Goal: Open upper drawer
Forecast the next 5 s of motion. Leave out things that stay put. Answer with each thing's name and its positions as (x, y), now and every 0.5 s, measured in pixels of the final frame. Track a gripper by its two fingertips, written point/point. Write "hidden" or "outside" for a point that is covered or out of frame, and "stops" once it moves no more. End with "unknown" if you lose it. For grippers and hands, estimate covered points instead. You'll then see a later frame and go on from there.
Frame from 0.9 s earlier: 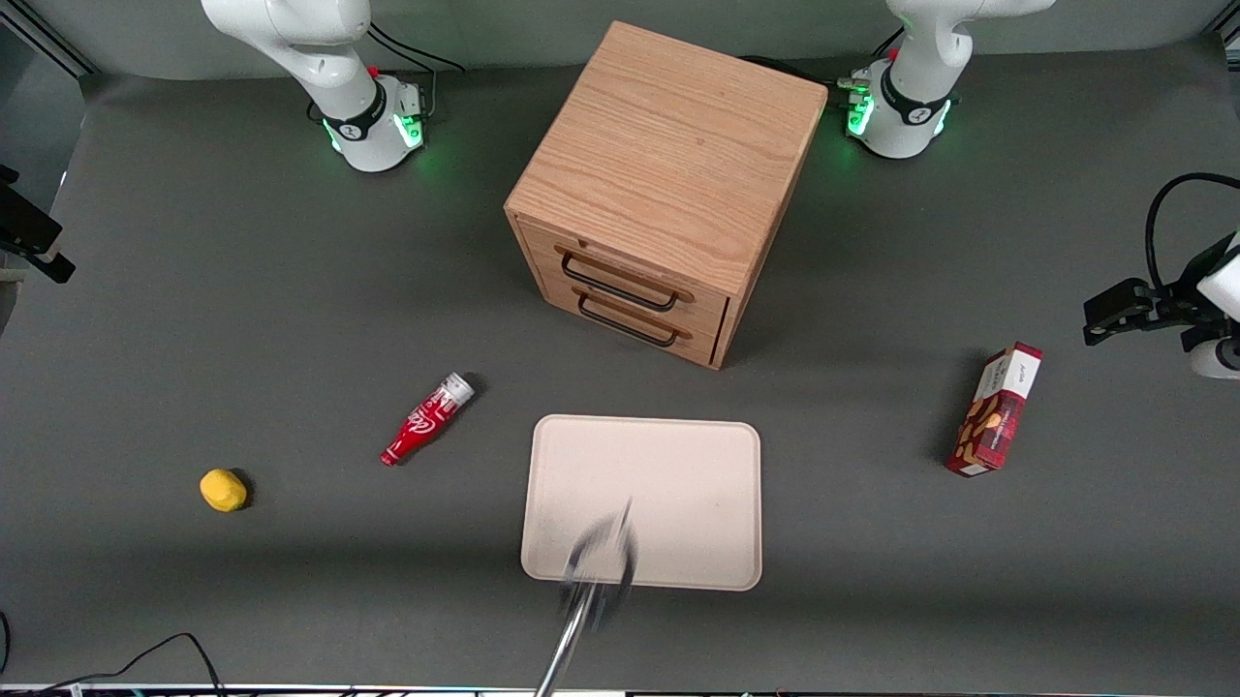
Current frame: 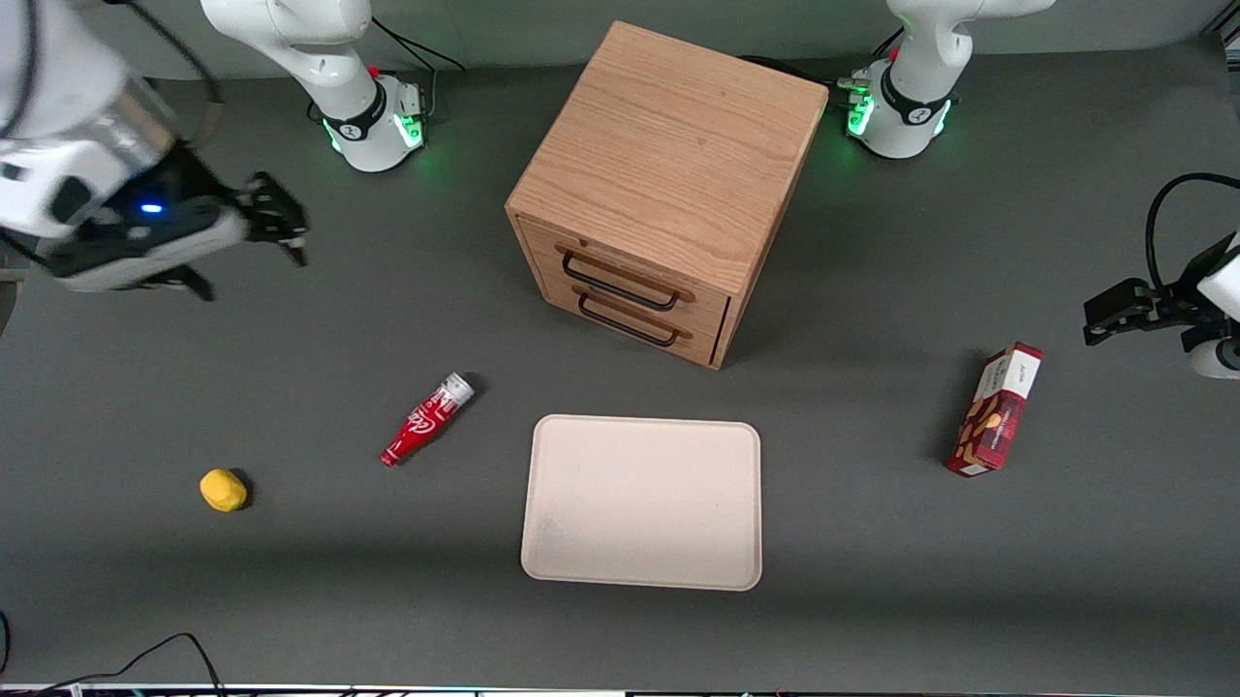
wooden upper drawer with black handle: (655, 207) (655, 207) (655, 207) (655, 207) (655, 207) (643, 232) (630, 256) (616, 285) (587, 345) stops
left gripper: (302, 261)/(296, 238) (408, 274)/(398, 251) (514, 287)/(499, 264) (620, 300)/(601, 277) (641, 298)/(622, 281) (620, 323)/(602, 305) (599, 347)/(581, 330) (575, 375)/(558, 358) (535, 428)/(517, 409) (473, 370)/(461, 349) (357, 311)/(350, 289)

